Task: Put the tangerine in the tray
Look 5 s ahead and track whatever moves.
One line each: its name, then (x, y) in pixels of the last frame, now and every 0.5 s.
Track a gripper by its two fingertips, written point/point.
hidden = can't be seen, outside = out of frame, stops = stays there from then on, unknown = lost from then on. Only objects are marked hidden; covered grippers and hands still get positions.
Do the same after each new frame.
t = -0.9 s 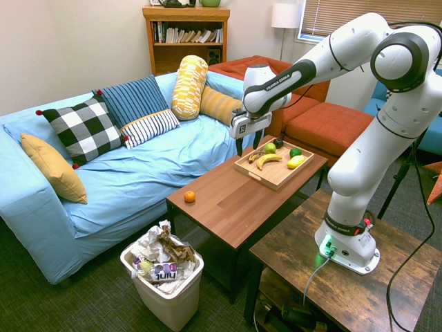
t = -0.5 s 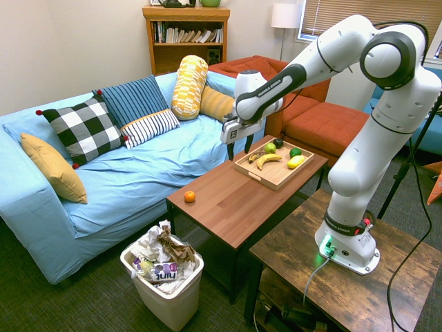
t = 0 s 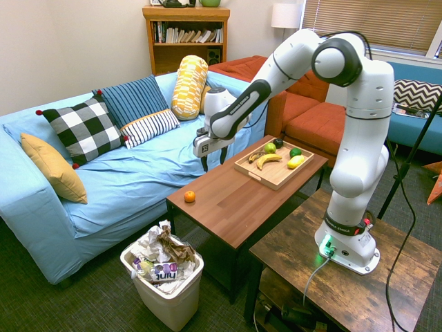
orange tangerine: (189, 196) (189, 196) (189, 196) (189, 196) (191, 196) (200, 170) (235, 155) (261, 155) (271, 166) stops
robot gripper: (206, 172)/(222, 164) (187, 188)/(202, 179) (185, 195)/(200, 187) (185, 202)/(198, 194) (187, 201)/(195, 195) (196, 174)/(205, 170) (232, 158)/(241, 156) (258, 157)/(266, 155) (267, 168)/(276, 166) stops

